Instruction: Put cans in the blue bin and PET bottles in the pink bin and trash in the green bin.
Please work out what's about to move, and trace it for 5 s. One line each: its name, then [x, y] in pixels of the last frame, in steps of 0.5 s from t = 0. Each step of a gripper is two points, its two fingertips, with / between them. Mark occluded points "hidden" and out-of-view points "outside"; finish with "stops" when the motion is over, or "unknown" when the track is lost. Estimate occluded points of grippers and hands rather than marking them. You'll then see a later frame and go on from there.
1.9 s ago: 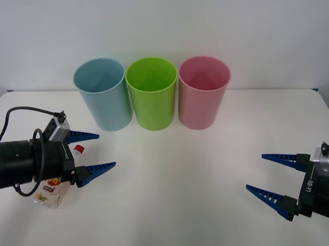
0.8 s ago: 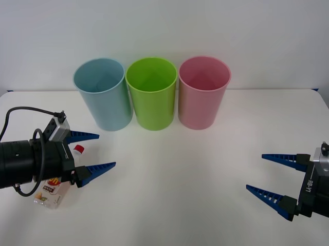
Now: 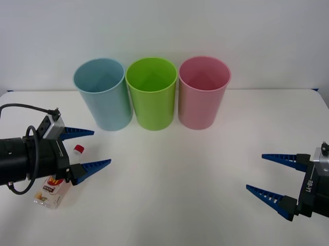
robot's left gripper: [109, 161]/[94, 134] [103, 160]/[85, 138] [78, 150]/[55, 130] [53, 153]/[28, 136] [47, 169]/[22, 152] [46, 178]/[21, 162] [48, 189]/[23, 175] [59, 189]/[35, 176] [61, 186]/[37, 173] [69, 186]/[45, 174] [73, 183]/[52, 173]

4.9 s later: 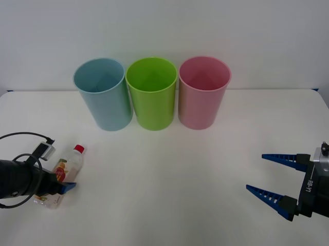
PET bottle with red cap: [60, 178] [58, 176] [64, 174] [70, 158] [75, 142] [85, 122] [109, 87] [133, 51] [158, 30] [183, 29] [196, 28]
robot's left gripper: [74, 185]/[51, 174] [67, 180]/[59, 176] [73, 177]/[67, 174] [88, 161]/[83, 157] [95, 154]/[92, 149] [95, 128]/[92, 122] [118, 86]/[114, 82] [147, 43]/[141, 40] [173, 27]/[166, 25] [195, 28]/[187, 27] [209, 28]/[201, 26]

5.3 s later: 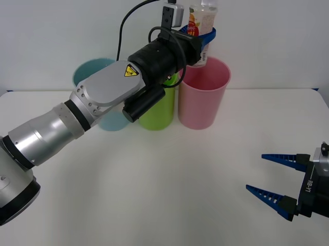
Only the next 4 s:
PET bottle with red cap: [201, 27] [204, 29] [210, 37] [206, 85] [199, 103] [199, 100] stops
robot's left gripper: [212, 28]/[203, 26] [214, 31]/[206, 29] [220, 30]/[211, 27] [233, 31]/[207, 23] [234, 33]/[207, 25] [213, 44]/[190, 32] [168, 62]/[149, 42] [130, 105]/[115, 82] [108, 145]/[93, 120]

